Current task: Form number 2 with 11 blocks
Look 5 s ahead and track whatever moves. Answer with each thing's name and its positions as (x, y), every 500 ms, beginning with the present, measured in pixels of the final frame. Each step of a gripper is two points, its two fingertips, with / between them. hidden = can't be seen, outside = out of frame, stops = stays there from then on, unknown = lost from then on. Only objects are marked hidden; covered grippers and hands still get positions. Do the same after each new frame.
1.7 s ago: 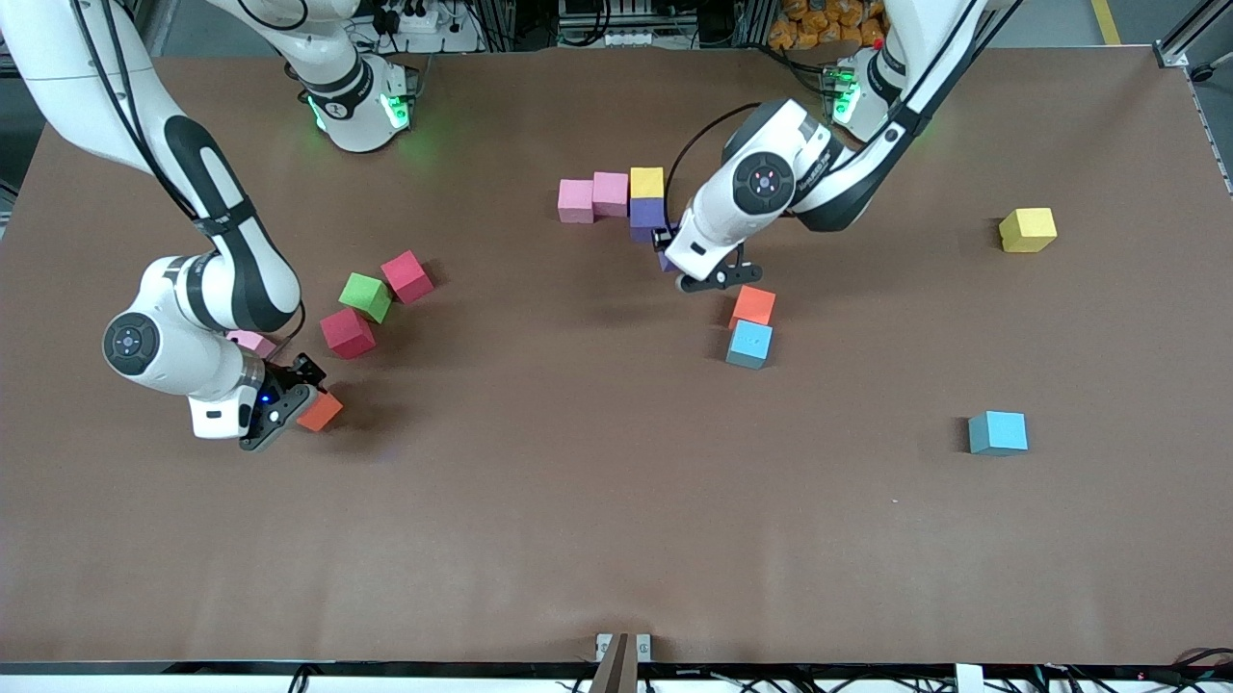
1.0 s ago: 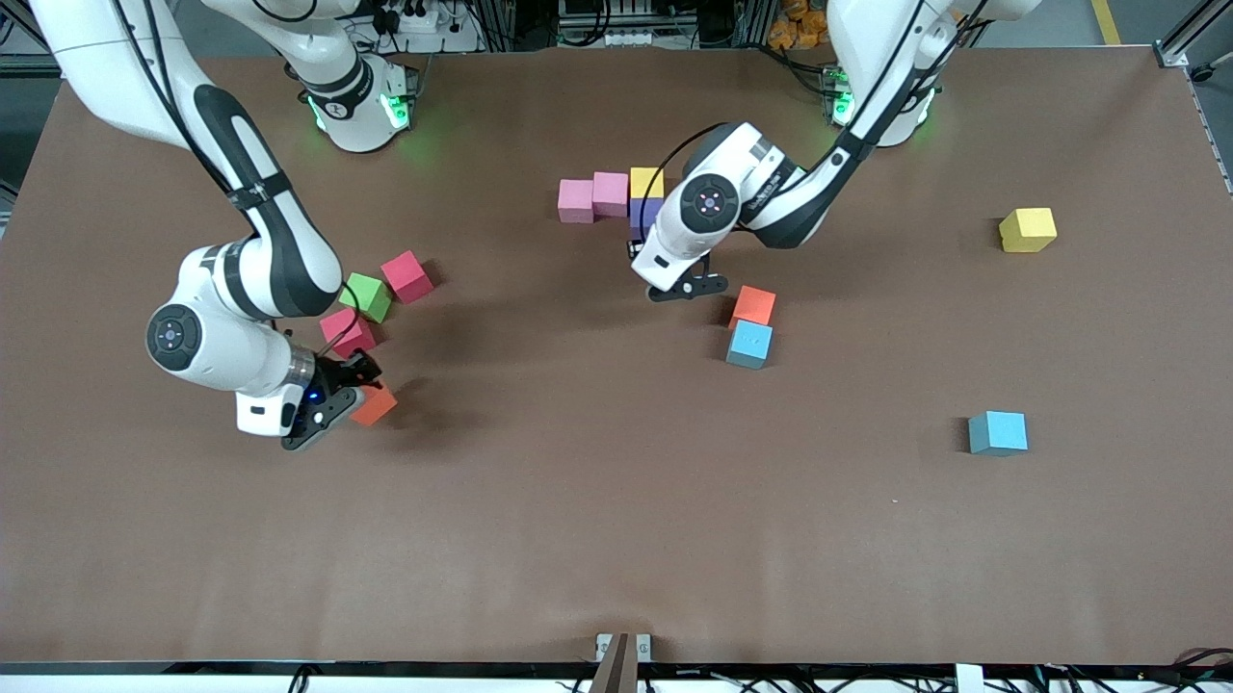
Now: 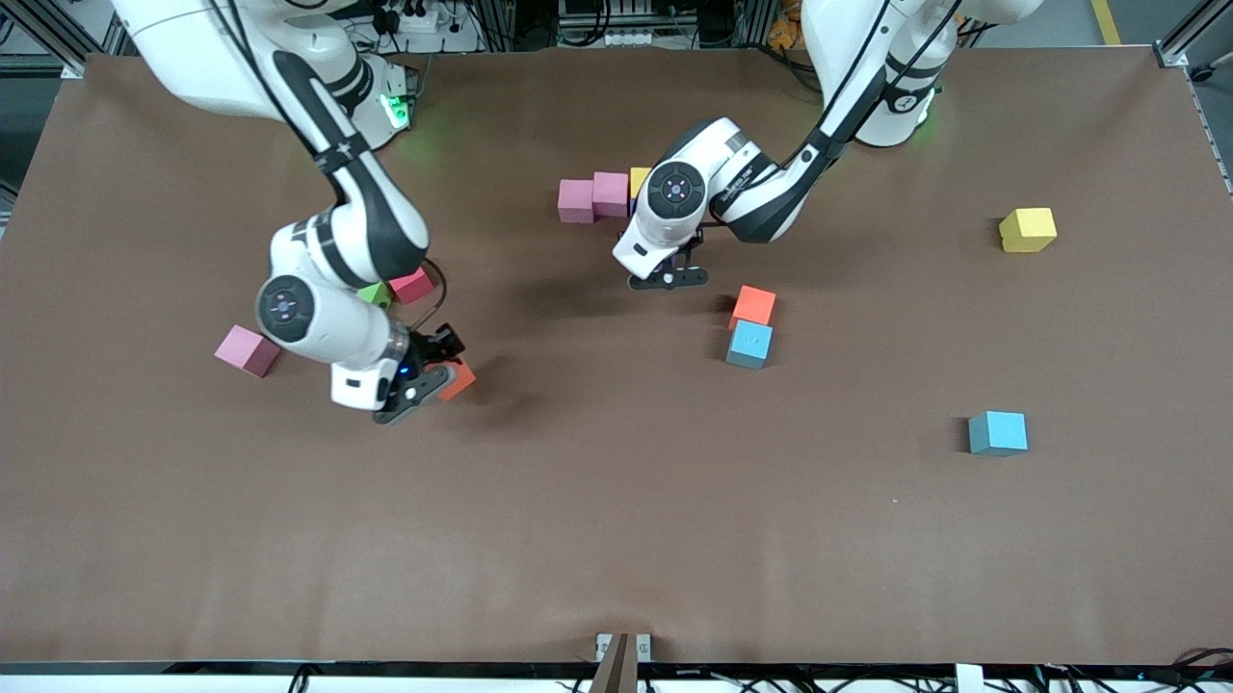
orange block: (453, 379) (478, 362) (502, 344) (525, 327) (537, 310) (543, 302) (551, 294) (560, 284) (570, 275) (572, 272) (583, 261)
robot's left gripper: (642, 251)/(669, 248) (638, 255)/(666, 253) (635, 253)/(662, 251) (634, 251)/(661, 249) (634, 251)/(661, 248) (634, 251)/(661, 249) (627, 253)/(674, 249) (621, 257)/(668, 250) (615, 256)/(664, 244) (646, 270)/(698, 257) (685, 282)/(739, 272)
robot's right gripper: (433, 379)/(458, 361) (485, 350)/(503, 325) (499, 348)/(506, 320) (518, 336)/(522, 308) (528, 318)/(532, 291) (537, 309)/(542, 282) (536, 309)/(541, 282) (546, 294)/(551, 267) (561, 281)/(567, 255) (565, 278)/(571, 252) (572, 271)/(579, 245)

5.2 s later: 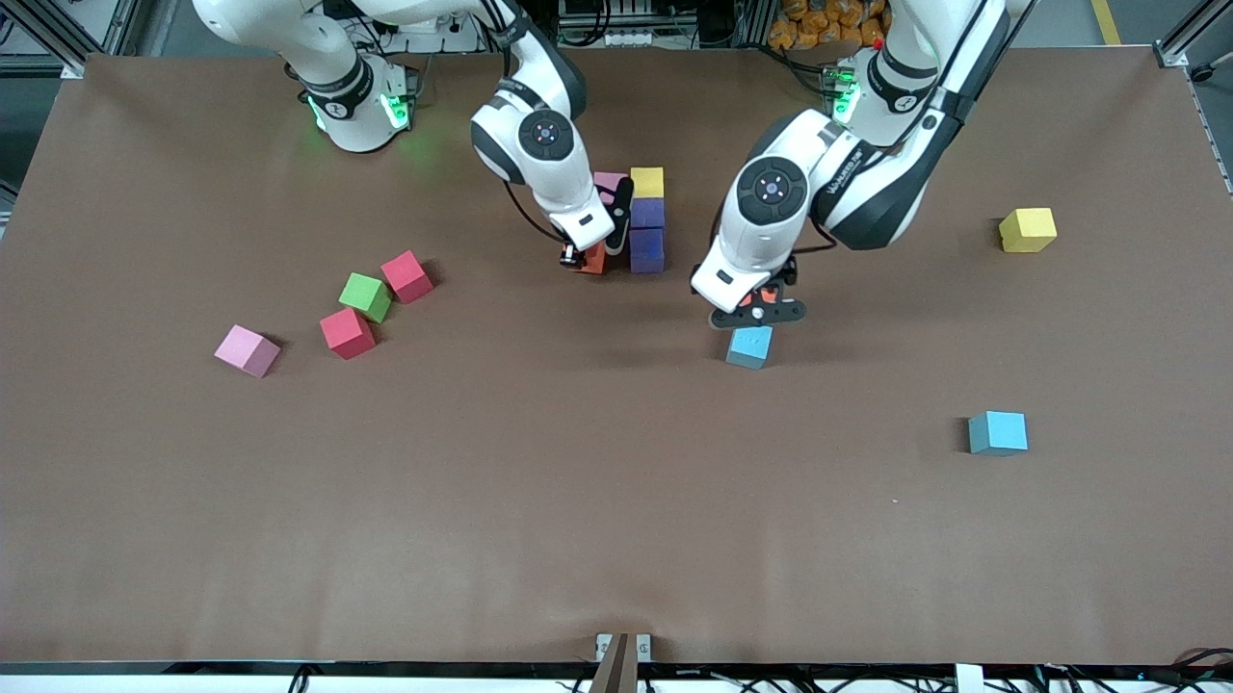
robot's left gripper: (708, 293)/(763, 287) (727, 296)/(780, 303) (735, 303)/(786, 317) (734, 298)/(783, 313) (734, 300)/(782, 314) (730, 302)/(776, 313) (737, 305)/(768, 312) (739, 308)/(768, 315) (740, 317)/(769, 324) (744, 306)/(775, 312) (750, 291)/(782, 297)
robot's right gripper: (581, 263)/(586, 238) (597, 259)/(603, 235) (601, 265)/(608, 240) (597, 261)/(601, 236) (603, 260)/(607, 235) (609, 263)/(614, 238) (611, 261)/(616, 237) (610, 268)/(619, 229) stops

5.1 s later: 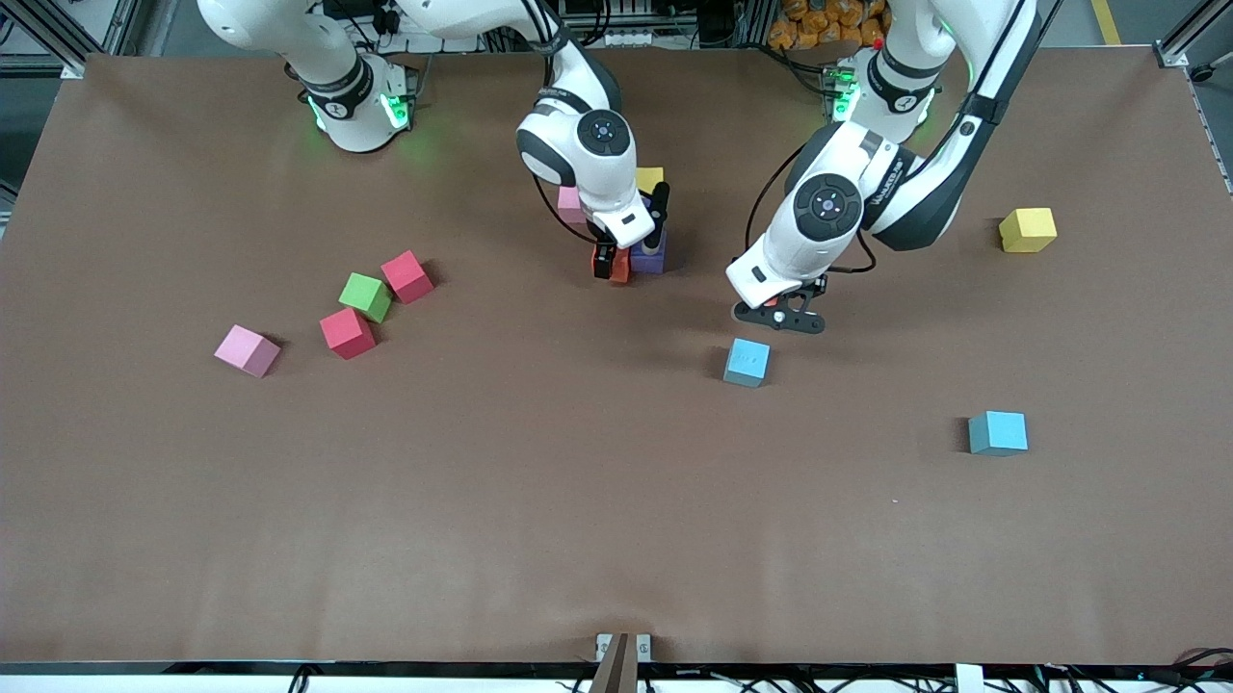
orange block: (774, 295) (774, 295) (773, 294) (740, 285) (675, 272) (618, 249) (581, 234) (574, 234) stops
robot's left gripper: (750, 290)/(782, 295) (750, 289)/(782, 295) (749, 289)/(781, 295) (724, 278)/(756, 285) (663, 248)/(694, 261) (612, 227)/(638, 245) (576, 217)/(594, 240) (571, 215)/(582, 240) (571, 220)/(579, 245) stops
robot's right gripper: (606, 273)/(615, 232) (603, 273)/(611, 231) (561, 301)/(573, 256) (442, 351)/(471, 306) (320, 371)/(359, 331) (188, 359)/(236, 336) (182, 348)/(225, 336) (216, 344)/(254, 344) (234, 348)/(269, 352) (242, 349)/(276, 354) (264, 348)/(285, 350)

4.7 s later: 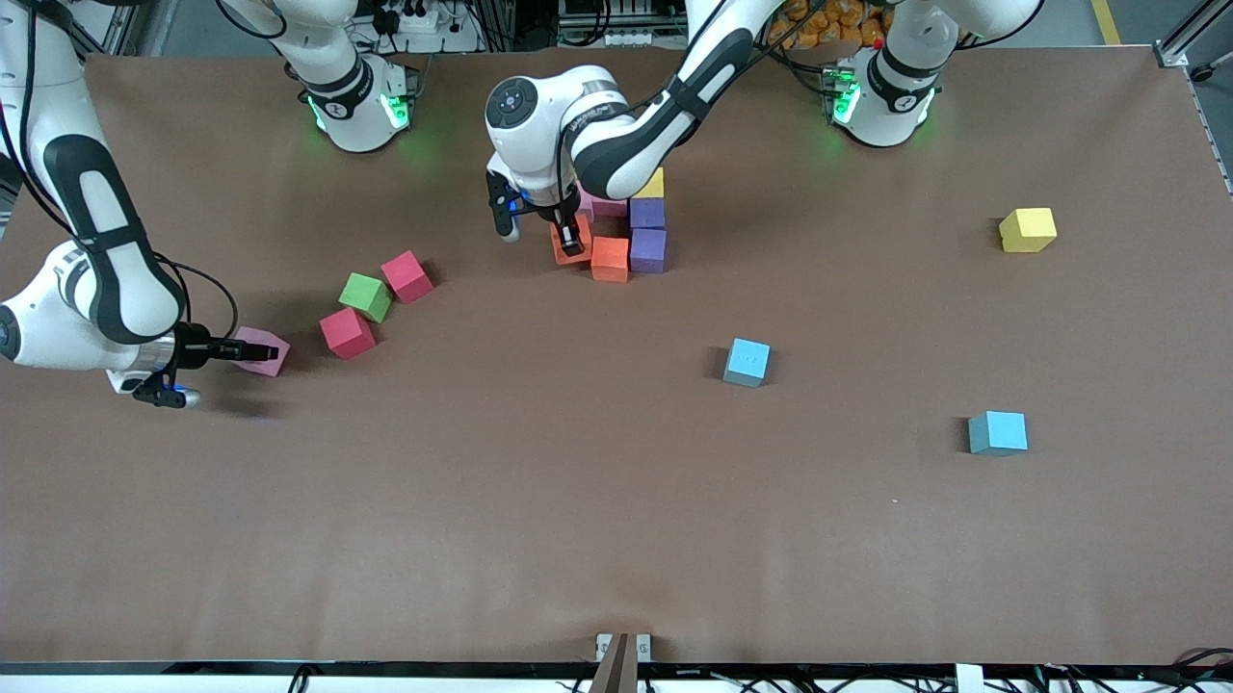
pink block: (260, 352) (267, 362) (283, 372) (314, 378) (350, 380) (385, 378) (408, 377) (422, 377) (431, 377) stops
robot's right gripper: (251, 349)/(276, 353) (267, 355)/(289, 355) (269, 374)/(292, 371) (318, 386)/(342, 380) (348, 383)/(372, 379) (384, 380)/(410, 379) (401, 376)/(427, 376) (415, 376)/(442, 378) stops

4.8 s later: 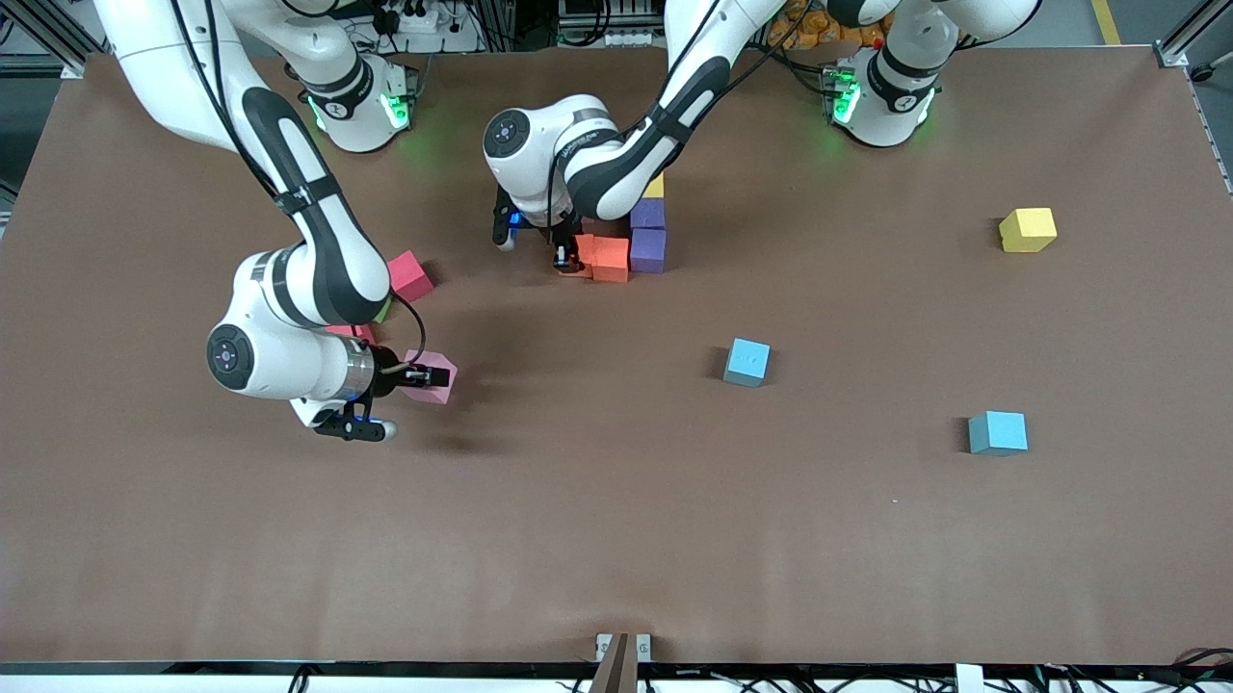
pink block: (430, 377) (437, 377) (444, 376) (454, 372) (469, 362) (484, 352) (493, 347) (518, 336) (567, 331) (575, 316) (575, 304)
robot's left gripper: (580, 241)/(578, 267) (580, 242)/(579, 267) (580, 242)/(580, 267) (581, 239)/(579, 270) (579, 231)/(577, 274) (574, 224)/(572, 267) (587, 223)/(587, 269) (676, 271)/(694, 320) (749, 313)/(789, 357) (738, 319)/(792, 343) (729, 343)/(781, 358)
robot's right gripper: (420, 376)/(446, 379) (420, 376)/(446, 379) (421, 376)/(448, 379) (447, 369)/(474, 372) (467, 354)/(495, 359) (473, 350)/(502, 355) (473, 349)/(501, 355) (509, 331)/(538, 335) (558, 322)/(587, 323) (571, 313)/(599, 312) (563, 300)/(591, 299)

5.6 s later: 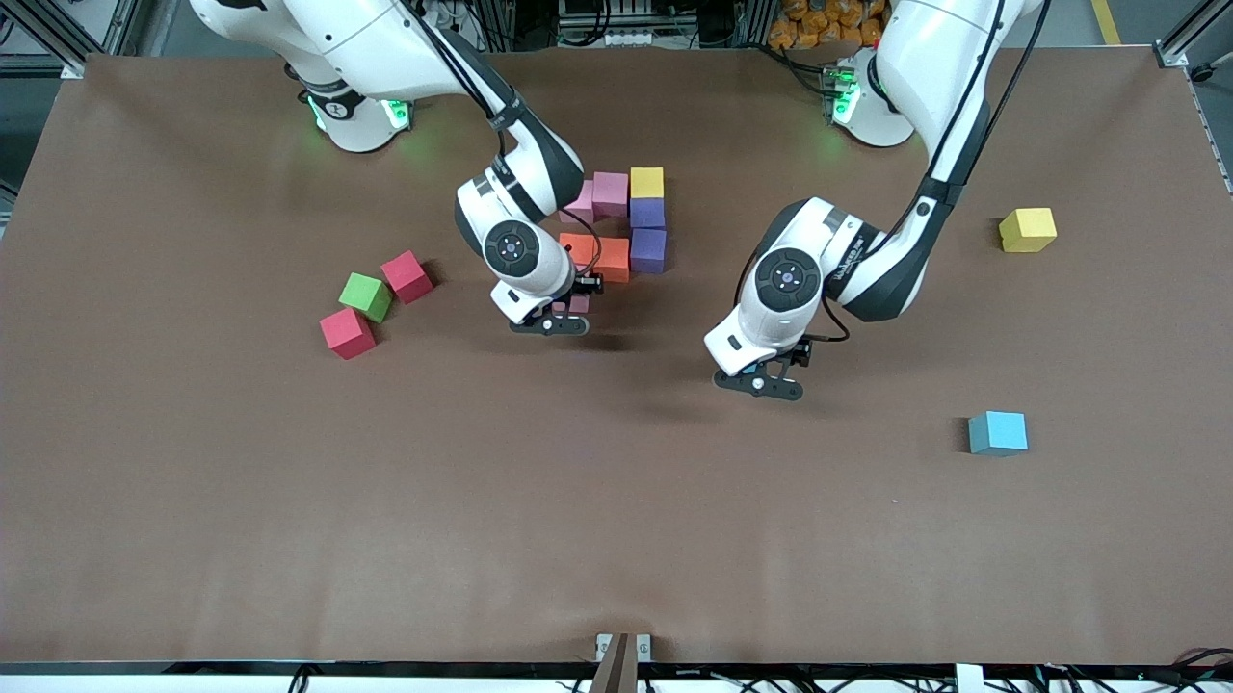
robot's left gripper: (730, 353)/(782, 362) (725, 356)/(777, 365) (726, 356)/(771, 364) (732, 359)/(761, 365) (718, 364)/(748, 370) (714, 364)/(744, 371) (716, 362)/(747, 369) (682, 352)/(712, 359) (638, 324)/(669, 329) (622, 319)/(653, 321) (597, 320)/(628, 320)
robot's right gripper: (559, 289)/(587, 290) (558, 286)/(586, 287) (559, 284)/(587, 285) (551, 283)/(595, 285) (549, 285)/(595, 288) (548, 289)/(594, 294) (510, 327)/(558, 333) (418, 340)/(471, 339) (321, 357)/(375, 347) (296, 358)/(344, 340) (319, 345)/(363, 328)

